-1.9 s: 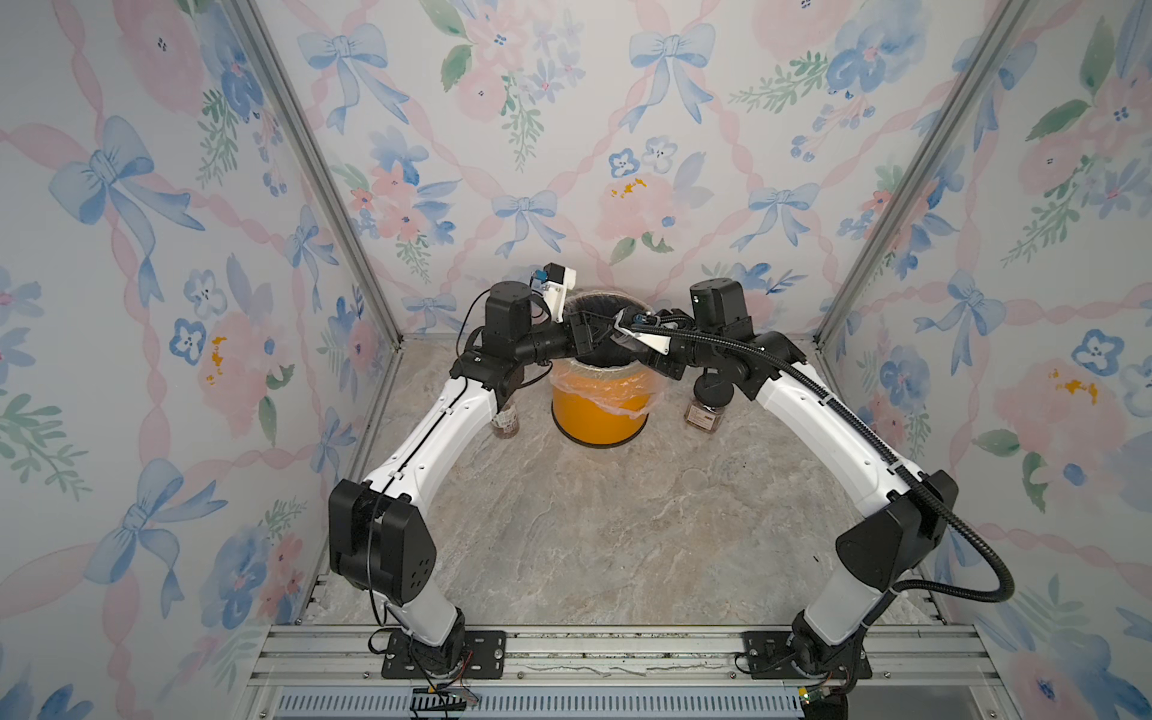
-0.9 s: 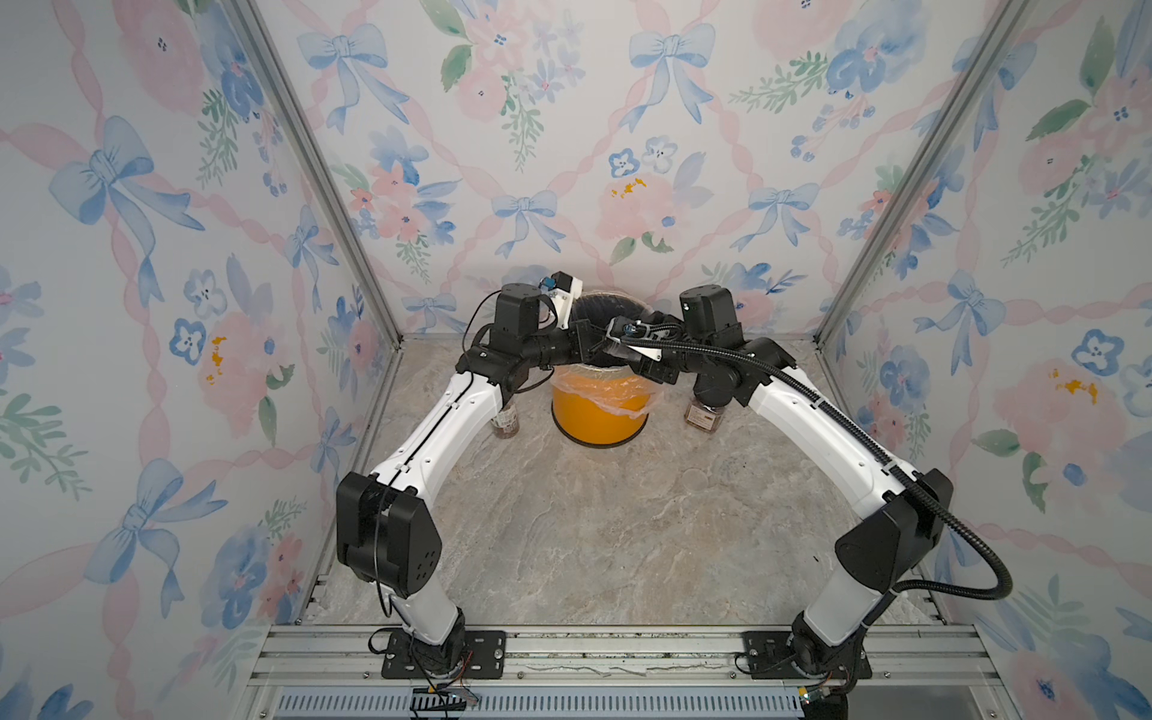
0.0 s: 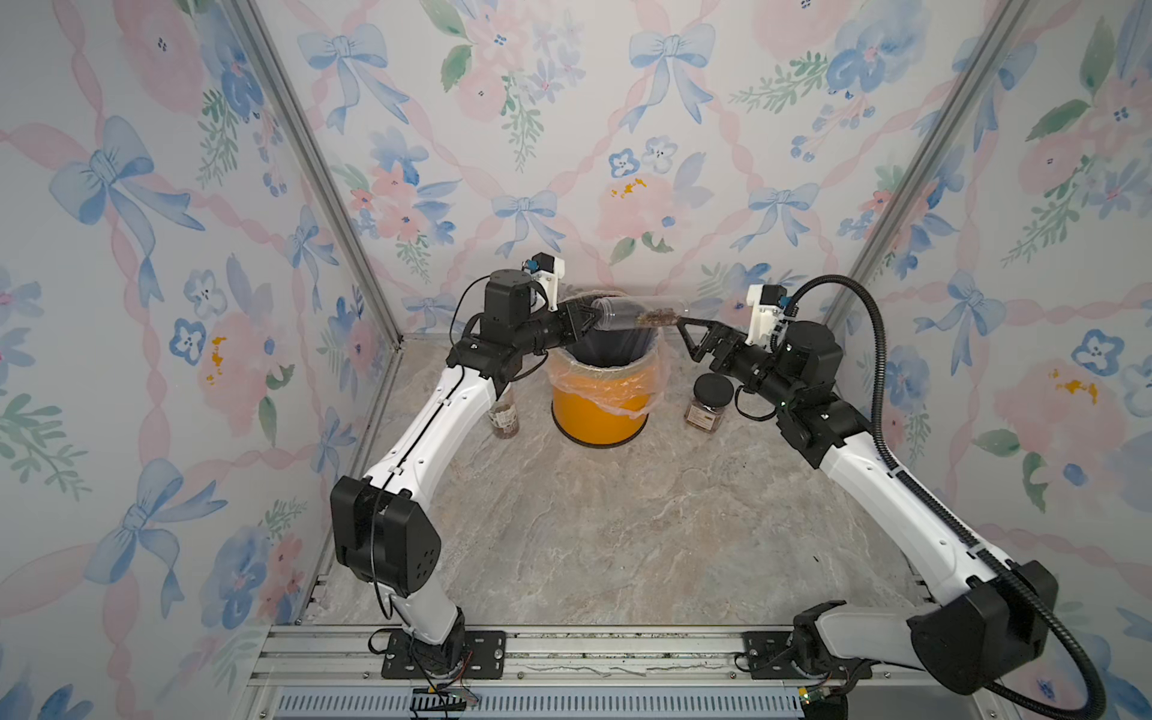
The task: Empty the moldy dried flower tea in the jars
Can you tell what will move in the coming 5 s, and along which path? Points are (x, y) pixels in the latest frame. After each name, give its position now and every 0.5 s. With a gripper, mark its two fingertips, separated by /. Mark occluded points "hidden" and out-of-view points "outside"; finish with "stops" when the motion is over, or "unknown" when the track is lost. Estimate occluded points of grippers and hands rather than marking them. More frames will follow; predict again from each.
robot's left gripper: (597, 314)/(599, 314) (605, 309)/(606, 308) (610, 311)/(612, 311) (610, 313)/(611, 312) (585, 318)/(604, 311) (522, 342)/(562, 333) (515, 382)/(556, 375) stops
robot's right gripper: (678, 321)/(706, 331) (681, 293)/(672, 332) (662, 280)/(652, 313) (661, 282)/(652, 303) (668, 282)/(659, 303) (674, 275)/(675, 295) (654, 277)/(670, 292) (610, 285)/(634, 284) (609, 292)/(633, 290) stops

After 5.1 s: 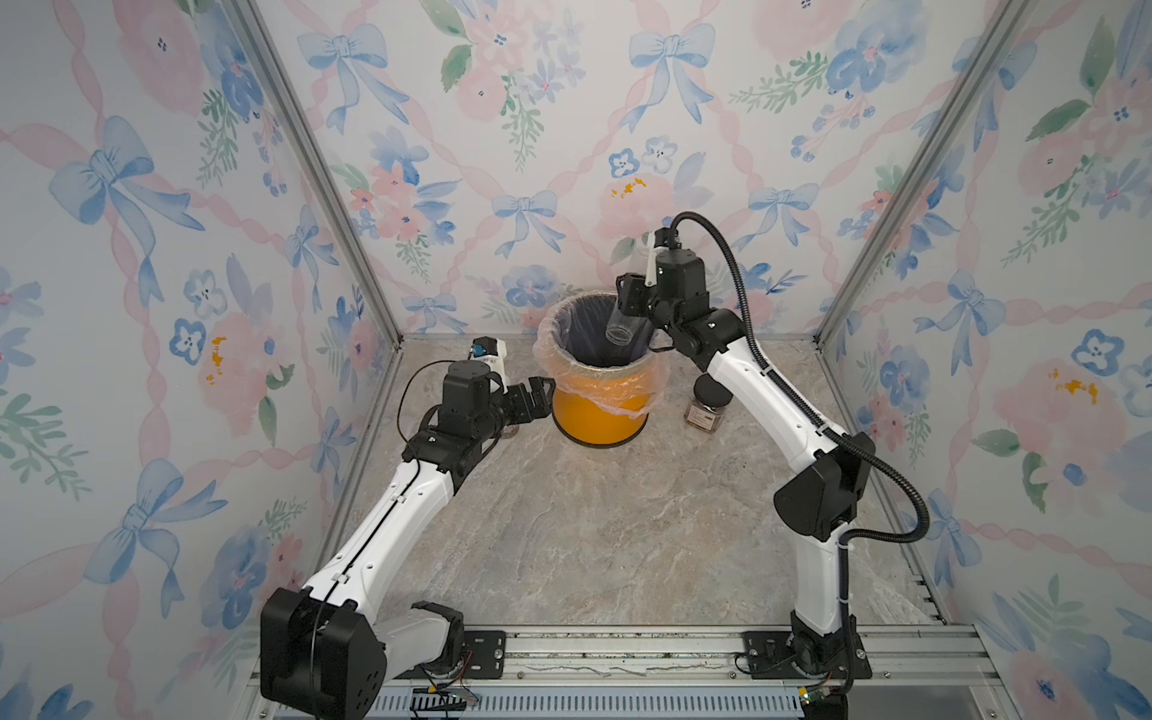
clear lidless jar: (626, 315) (661, 297) (686, 349) (675, 368) (669, 382) (672, 396) (671, 418) (662, 432) stops
robot's left gripper: (511, 390)/(553, 383) (523, 364)/(559, 368) (603, 372)/(627, 382) (634, 377)/(649, 380) (642, 387)/(644, 387) (632, 390)/(635, 390) (628, 426)/(630, 426) stops
robot's right gripper: (617, 278)/(640, 281) (677, 268)/(681, 287) (707, 324)/(698, 345) (697, 351)/(685, 372) (693, 354)/(677, 382) (714, 408)/(730, 434) (672, 478)/(705, 434) (649, 477)/(667, 426) (639, 456)/(655, 413) (636, 452)/(650, 417) (639, 452)/(651, 422)

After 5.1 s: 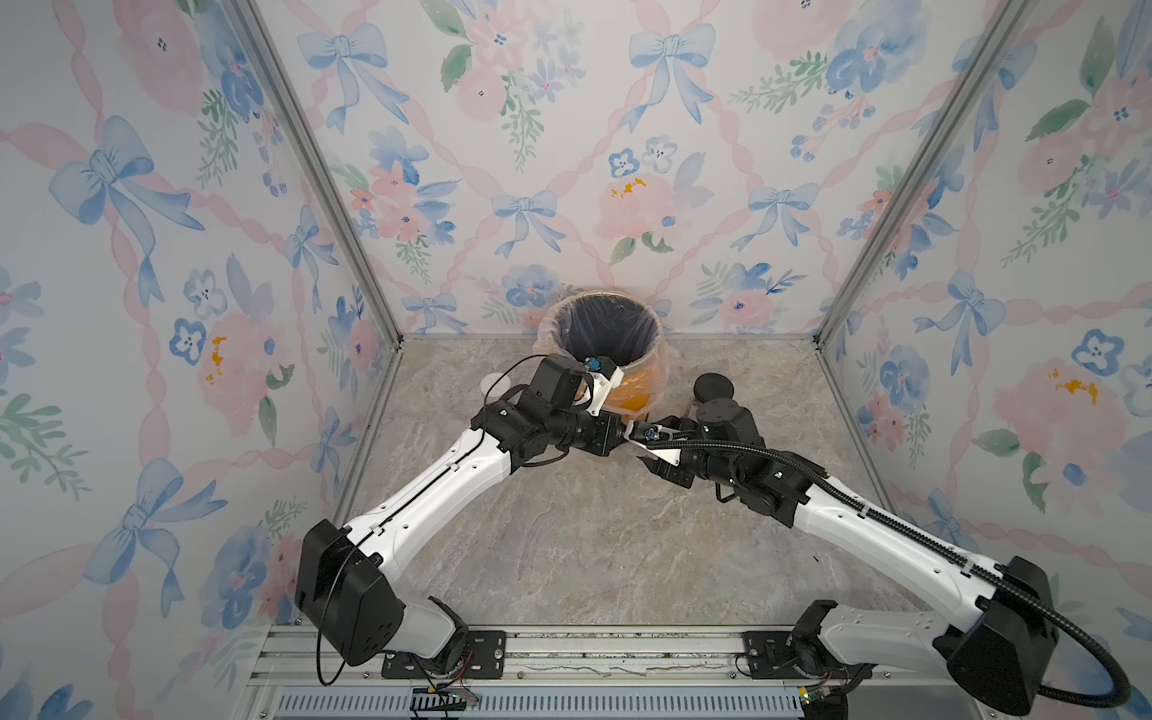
clear lidless jar: (657, 434) (675, 432) (738, 401) (745, 408) (728, 409) (694, 419) (683, 433) (677, 439) (673, 439) stops
robot's left gripper: (628, 434)/(630, 435) (613, 420)/(632, 425) (583, 399)/(619, 407) (581, 403)/(617, 411) (579, 401)/(616, 410) (641, 383)/(667, 389) (666, 400)/(684, 405) (671, 411)/(674, 412) (669, 411)/(671, 412) (655, 415)/(658, 416) (653, 427)/(654, 427)
robot's right gripper: (639, 454)/(649, 426) (646, 447)/(660, 425) (727, 388)/(747, 383) (724, 414)/(743, 411) (706, 405)/(725, 398) (668, 415)/(686, 400) (658, 431)/(675, 415) (657, 437)/(674, 421) (656, 438)/(676, 419) (644, 438)/(657, 424) (634, 446)/(652, 427)

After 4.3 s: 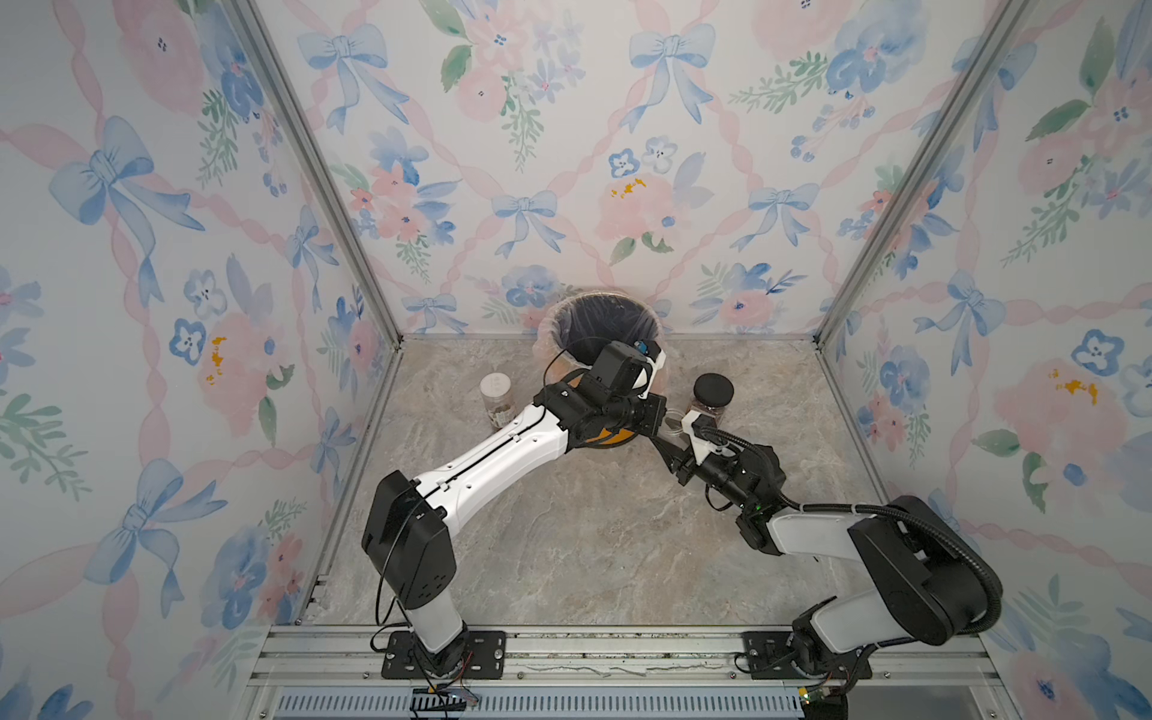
robot's left gripper: (662, 412)/(666, 413) (650, 421)/(652, 422) (649, 433)/(651, 434) (649, 436)/(657, 438) (648, 427)/(665, 432) (630, 395)/(665, 404) (564, 357)/(613, 363) (437, 374)/(489, 360) (446, 387)/(489, 376) (470, 389)/(512, 384) (479, 394)/(514, 391)
robot's right gripper: (650, 435)/(665, 421) (636, 445)/(653, 427) (632, 449)/(652, 429) (635, 444)/(662, 420) (646, 439)/(672, 415) (653, 432)/(679, 404) (660, 421)/(689, 392) (704, 388)/(742, 374) (715, 416)/(753, 412) (700, 427)/(738, 414) (690, 435)/(728, 418)

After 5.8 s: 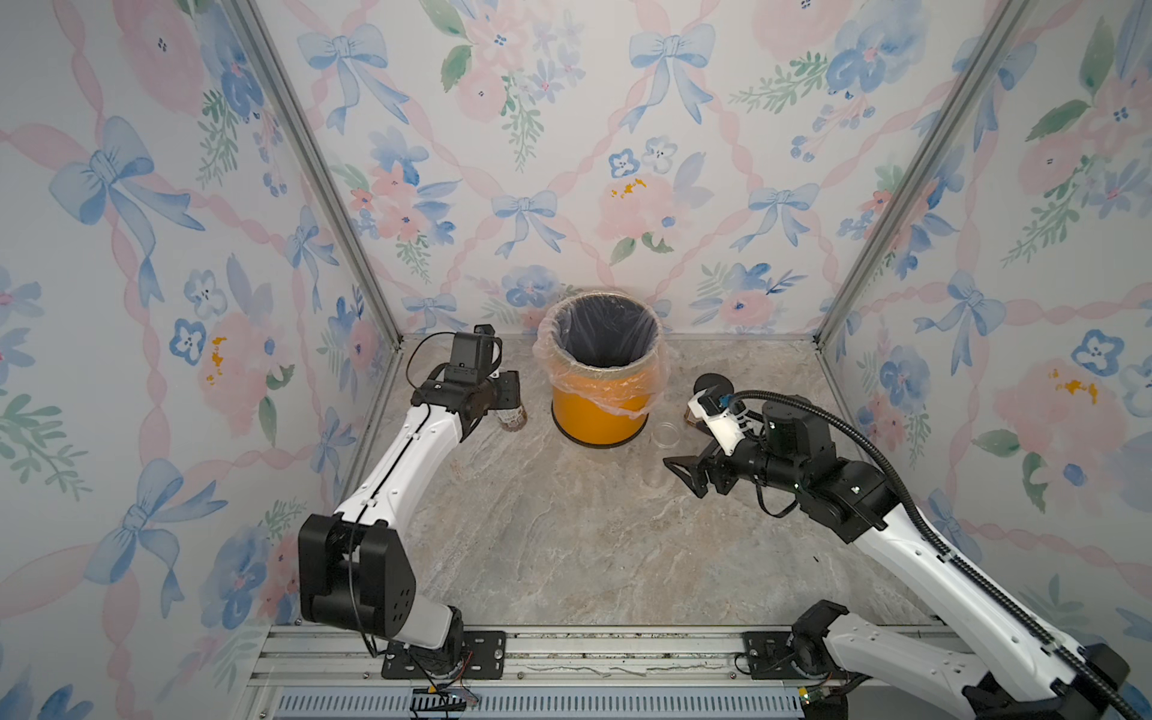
white-lidded jar: (508, 401) (532, 419) (556, 437) (573, 448) (577, 446) (584, 444) (603, 438) (623, 447) (629, 466) (635, 485) (635, 486)
robot's left gripper: (487, 387)/(517, 386) (542, 419)/(571, 427) (559, 432)/(585, 443) (565, 434)/(590, 445) (568, 433)/(592, 444) (566, 424)/(596, 439) (561, 406)/(598, 432) (588, 404)/(607, 455) (628, 436)/(625, 496) (628, 437)/(625, 491) (632, 450)/(631, 494)
robot's right gripper: (665, 461)/(696, 427) (608, 496)/(626, 446) (586, 491)/(605, 442) (571, 486)/(591, 438) (573, 478)/(588, 444) (580, 473)/(593, 446) (599, 467)/(611, 442) (637, 489)/(646, 459) (641, 510)/(646, 481) stops

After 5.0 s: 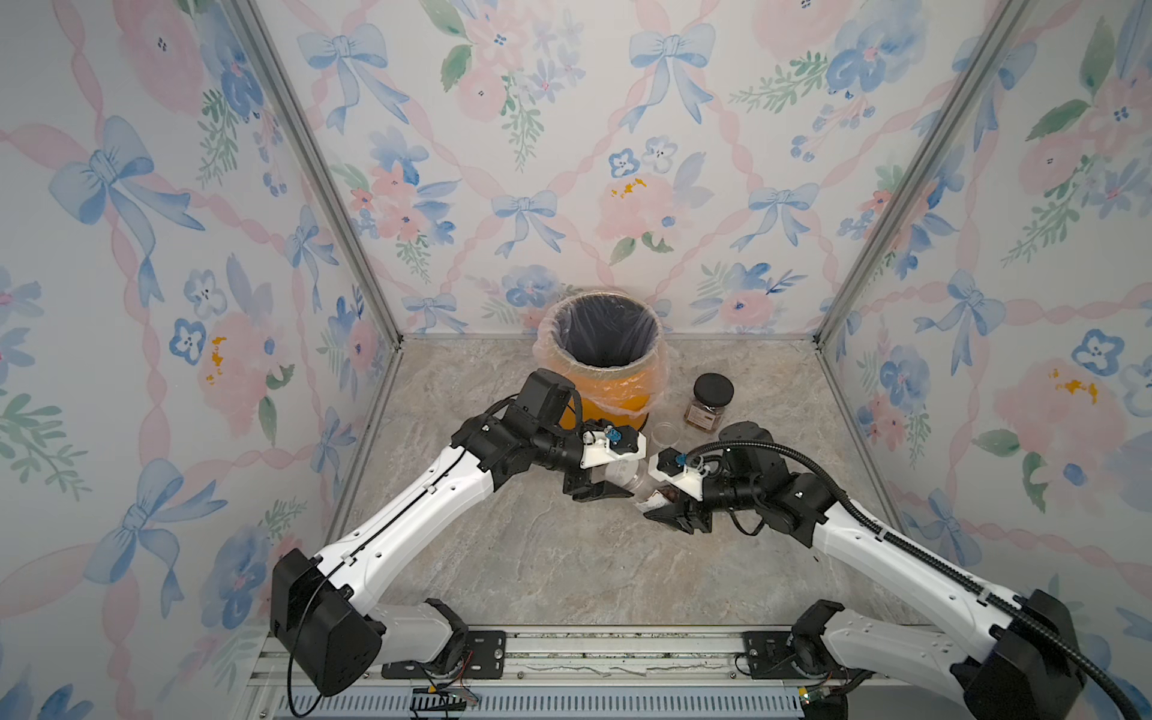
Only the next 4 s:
robot's left gripper: (633, 452)/(631, 494) (633, 456)/(631, 493) (633, 461)/(637, 493) (621, 457)/(639, 477) (614, 455)/(637, 466) (606, 438)/(636, 472) (602, 426)/(611, 485) (621, 441)/(618, 499) (624, 457)/(622, 497)

